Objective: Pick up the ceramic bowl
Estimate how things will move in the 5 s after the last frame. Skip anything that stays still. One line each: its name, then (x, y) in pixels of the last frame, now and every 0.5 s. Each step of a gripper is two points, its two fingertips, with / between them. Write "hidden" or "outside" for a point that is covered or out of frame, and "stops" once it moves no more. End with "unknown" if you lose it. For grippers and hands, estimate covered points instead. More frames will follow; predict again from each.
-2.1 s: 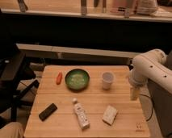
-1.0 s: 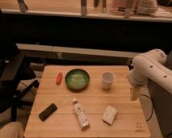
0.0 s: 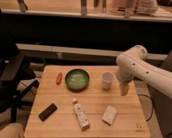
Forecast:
robot's right gripper: (123, 94)/(117, 76) (118, 92)/(110, 74) (116, 90)/(107, 73) (111, 89)/(102, 72) (107, 88)/(97, 72) (103, 87)/(92, 72) (100, 86)/(88, 71) (97, 86)/(85, 72) (96, 86)/(84, 73) (94, 86)/(82, 73) (93, 86)/(81, 74)

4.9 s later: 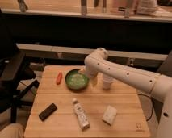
robot's right gripper: (93, 86)/(81, 73) (93, 85)/(80, 74) (93, 85)/(80, 75) (93, 86)/(79, 77) (93, 87)/(80, 78) stops

